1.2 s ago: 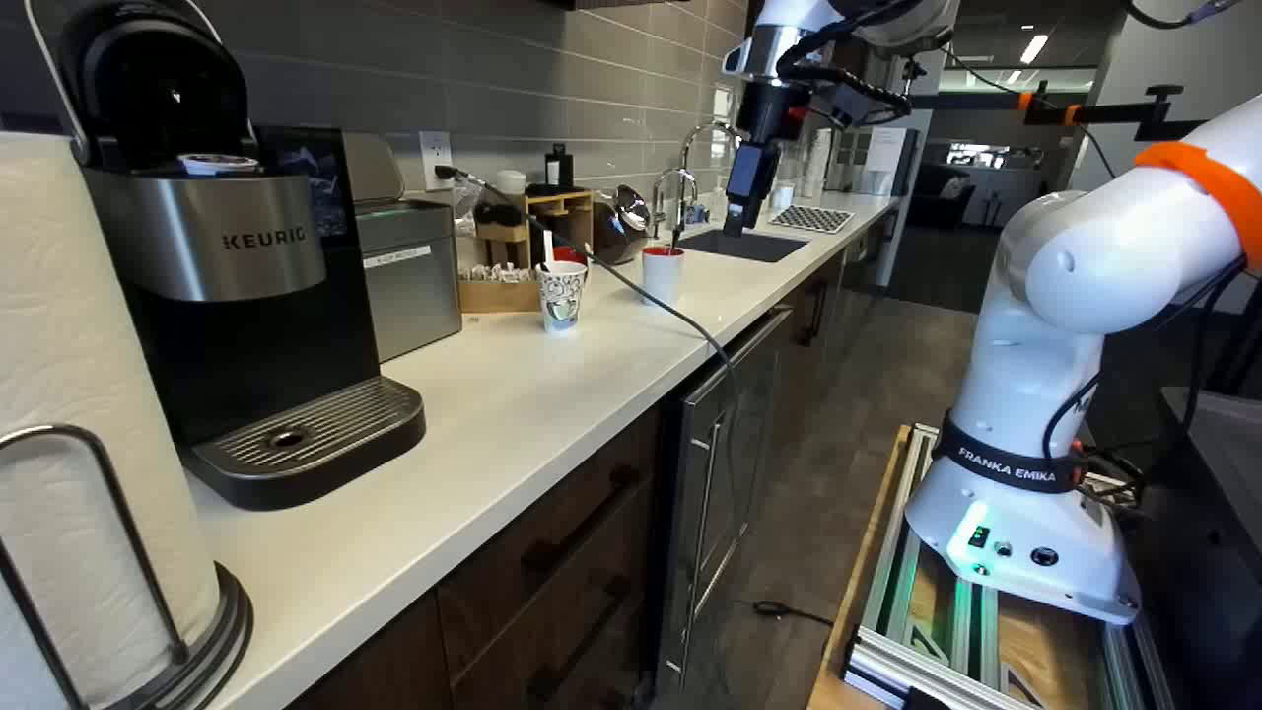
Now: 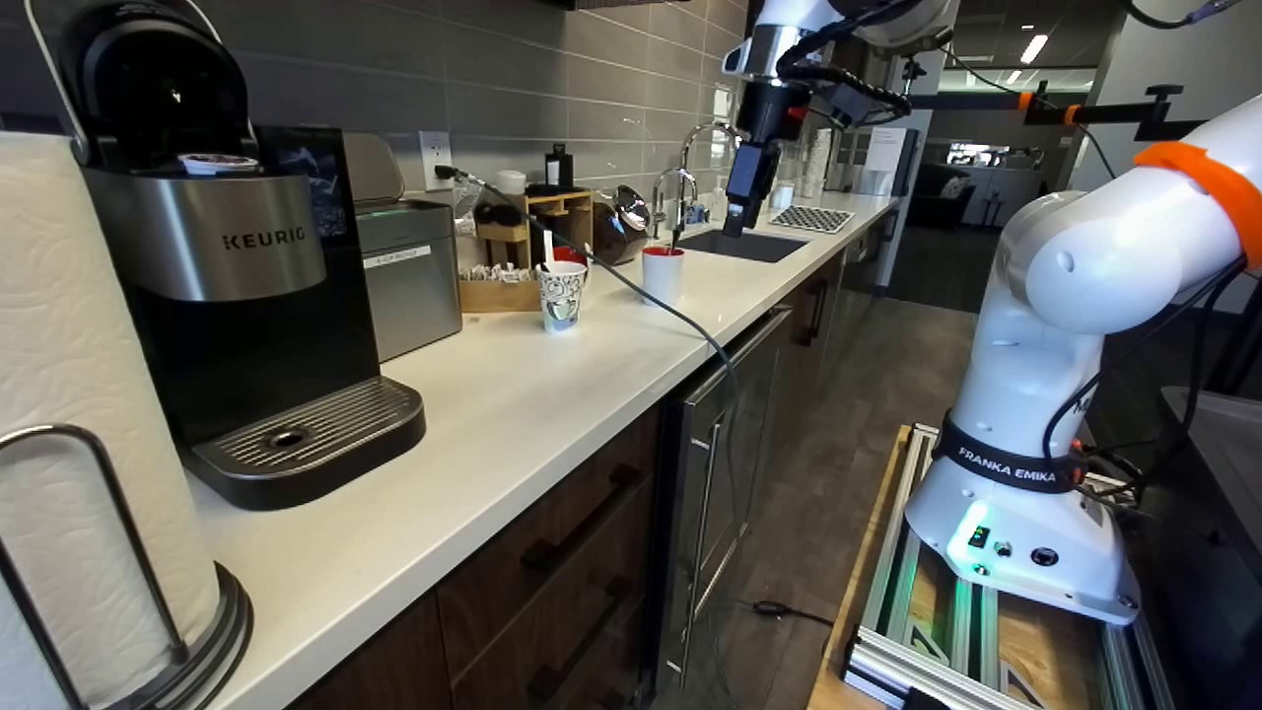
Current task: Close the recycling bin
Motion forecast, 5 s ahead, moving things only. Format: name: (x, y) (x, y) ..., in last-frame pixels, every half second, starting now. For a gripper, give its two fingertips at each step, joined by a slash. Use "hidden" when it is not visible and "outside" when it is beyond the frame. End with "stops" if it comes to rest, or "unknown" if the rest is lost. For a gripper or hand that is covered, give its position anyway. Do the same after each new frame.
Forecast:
gripper: (745, 229)/(731, 238) (686, 164)/(675, 168) (593, 119)/(596, 116) (553, 132)/(559, 128) (517, 122)/(514, 119) (508, 103)/(501, 97) (491, 166)/(483, 162) (477, 162)/(470, 160) (457, 152)/(455, 157) (438, 157)/(438, 164) (426, 152)/(428, 160)

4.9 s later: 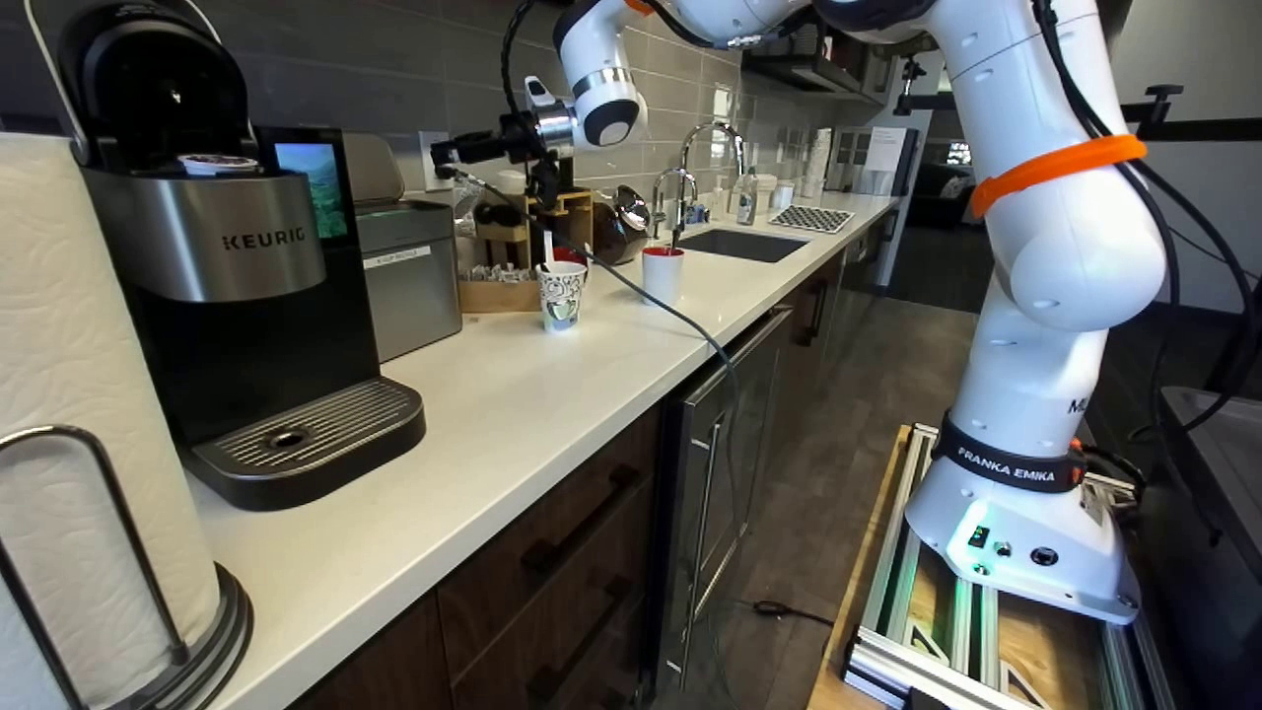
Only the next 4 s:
gray recycling bin lid: (363, 170) (363, 170) (363, 170) (364, 169) (366, 168) (383, 197) (388, 207) stops
gripper: (432, 153)/(433, 161) (409, 149)/(410, 157) (399, 151)/(397, 159) (391, 165)/(389, 174) (389, 171)/(391, 176) (407, 172)/(421, 169) (418, 168)/(434, 161) (446, 130)/(439, 122) (479, 143)/(464, 130)

